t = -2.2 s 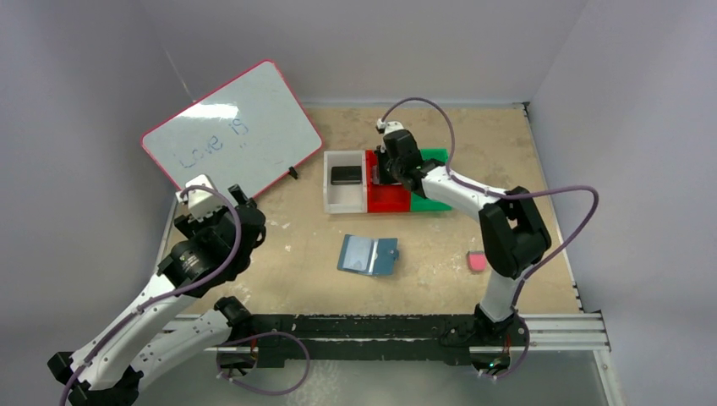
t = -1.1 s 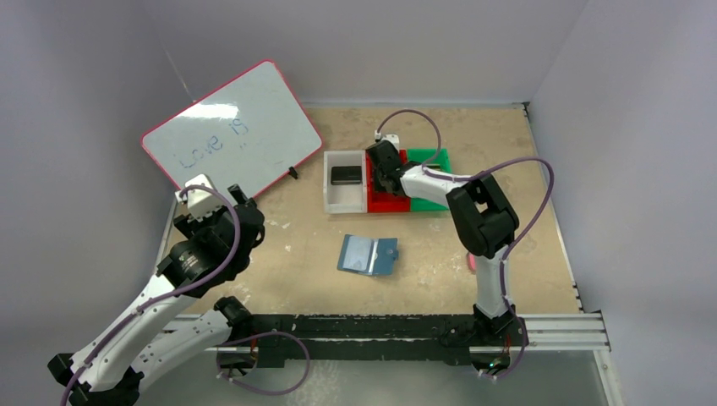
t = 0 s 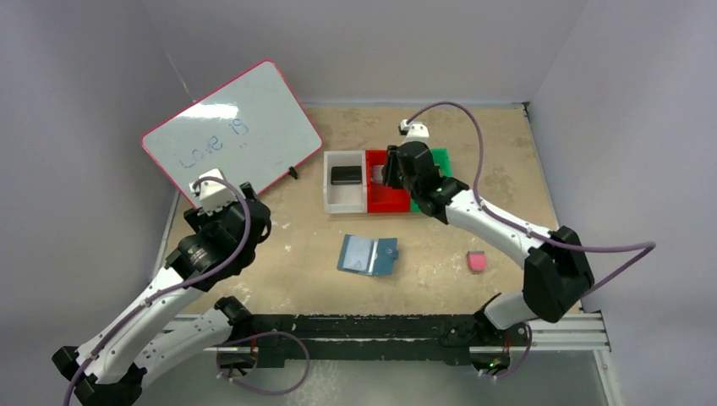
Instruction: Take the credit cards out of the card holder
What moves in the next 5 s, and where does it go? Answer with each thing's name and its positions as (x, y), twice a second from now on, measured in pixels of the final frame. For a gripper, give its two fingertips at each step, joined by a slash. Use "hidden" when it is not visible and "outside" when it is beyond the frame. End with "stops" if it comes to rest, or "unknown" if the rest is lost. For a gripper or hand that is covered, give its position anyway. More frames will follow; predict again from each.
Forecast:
robot's left gripper: (216, 218)/(249, 202) (215, 218)/(247, 200) (216, 217)/(248, 200) (217, 217)/(249, 200) (226, 216)/(258, 201) (293, 225)/(321, 218) (334, 240)/(359, 236) (354, 237)/(375, 230) (364, 245)/(382, 238) (367, 247)/(384, 242) (377, 247)/(394, 243)
robot's right gripper: (382, 166)/(393, 166) (339, 240)/(354, 240) (345, 253)/(362, 253) (345, 254)/(364, 255) (353, 253)/(358, 254) (362, 252)/(369, 253) (367, 254)/(371, 255) (368, 256)/(371, 258) (368, 256)/(372, 260) (370, 256)/(375, 261) (390, 257)/(397, 264)

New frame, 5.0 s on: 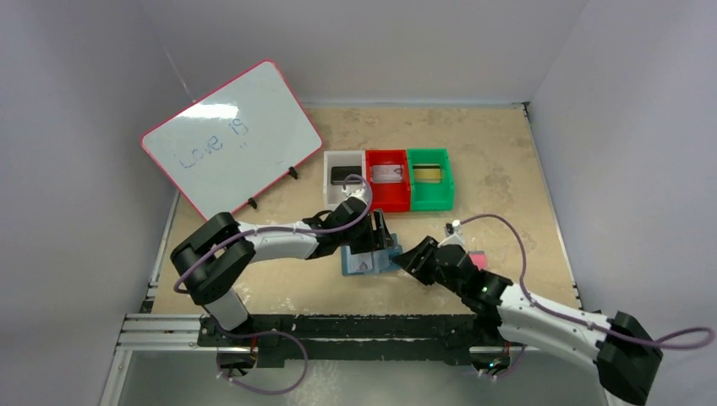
robot's left gripper: (378, 248)/(394, 244) (383, 249)/(400, 245) (372, 228)/(392, 224) (332, 215)/(354, 207) (298, 225)/(322, 211) (313, 236)/(329, 228) (336, 247)/(348, 243) (346, 253)/(355, 251) (354, 254)/(357, 254) (354, 254)/(355, 253) (349, 253)/(350, 253)
robot's right gripper: (393, 258)/(400, 264) (411, 251)/(416, 255) (407, 245)/(416, 250) (397, 229)/(417, 242) (388, 229)/(403, 235) (356, 234)/(372, 237) (362, 244)/(372, 246) (367, 252)/(371, 253) (366, 254)/(368, 255) (366, 254)/(366, 254) (371, 255)/(371, 255)

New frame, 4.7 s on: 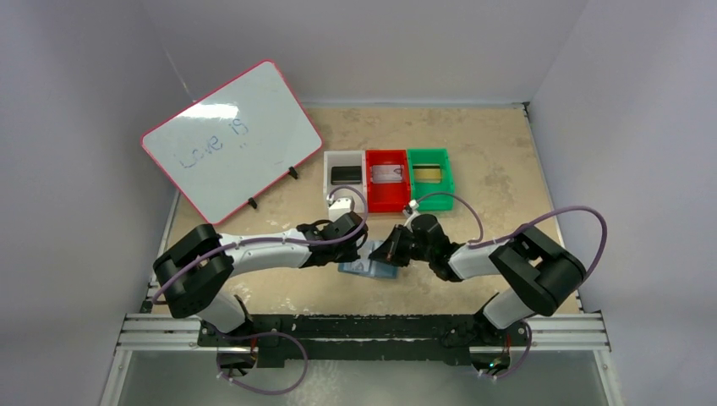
silver credit card: (360, 257) (362, 258) (364, 258) (367, 258) (369, 258) stops

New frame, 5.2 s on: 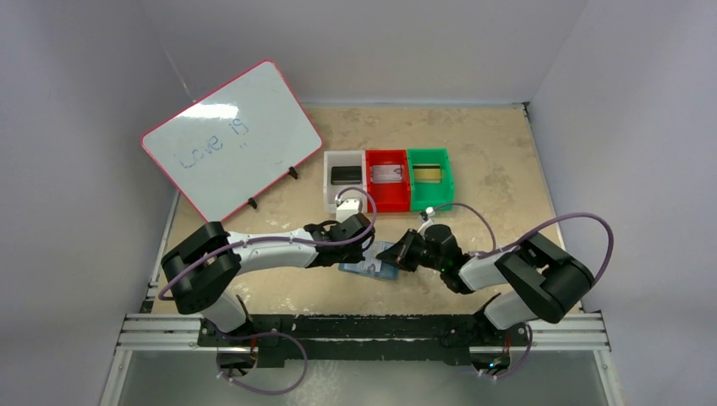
silver credit card: (373, 258) (379, 254) (382, 249) (381, 244) (379, 242) (378, 240) (378, 240) (380, 240) (389, 230) (404, 200) (394, 185)
robot's left gripper: (358, 254)/(358, 254) (355, 251)/(358, 251) (344, 223)/(357, 219) (348, 232)/(361, 228) (361, 235)/(370, 231) (369, 234)/(373, 232) (369, 235)/(370, 234) (369, 236)/(371, 235) (332, 221)/(346, 215) (266, 207)/(287, 197) (246, 215)/(272, 206)
robot's right gripper: (377, 255)/(377, 255) (384, 252)/(384, 252) (385, 246)/(385, 246) (385, 239)/(385, 239) (382, 239)/(382, 239) (380, 239)/(380, 239) (379, 240)/(379, 240) (379, 239)/(379, 239) (390, 228)/(390, 228) (409, 201)/(409, 201) (394, 186)/(394, 186)

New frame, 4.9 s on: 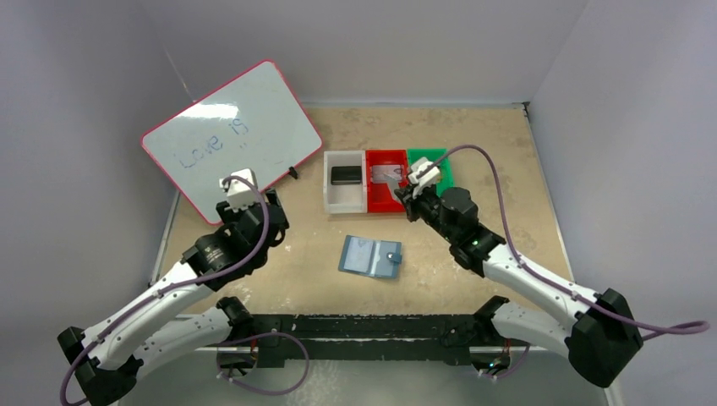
silver credit card: (395, 186) (386, 180) hidden hidden hidden hidden hidden hidden (388, 174) stops
robot's left gripper: (249, 214)/(275, 206) (232, 215)/(261, 203) (227, 216)/(258, 202) (223, 216)/(254, 202) stops
robot's right gripper: (396, 188)/(396, 188) (395, 175)/(395, 175) (388, 171)/(388, 171) (391, 165)/(391, 165) (388, 162)/(388, 162) (388, 164)/(388, 163) (390, 168)/(392, 160) (391, 170)/(394, 157) (386, 159)/(392, 144) (385, 152)/(386, 152) (383, 186)/(384, 186)

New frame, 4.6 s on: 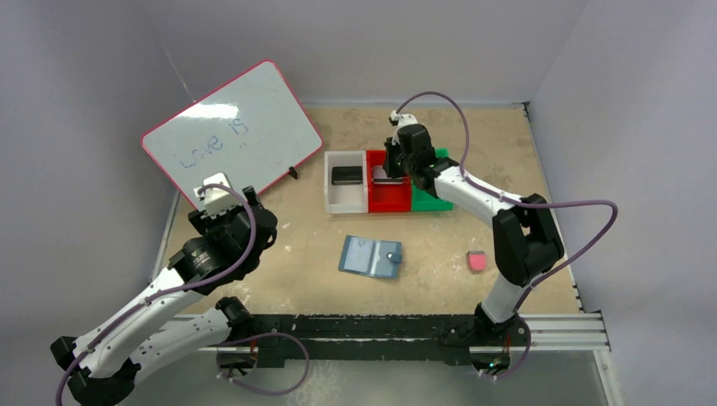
robot's right gripper: (383, 161)/(385, 161) (383, 187)/(383, 187) (383, 181)/(383, 181) (385, 176)/(387, 176) (383, 169)/(392, 169) (352, 212)/(372, 211) (345, 251)/(364, 252) (345, 252)/(360, 252) (346, 253)/(361, 253) (351, 252)/(361, 253) (360, 252)/(368, 252)

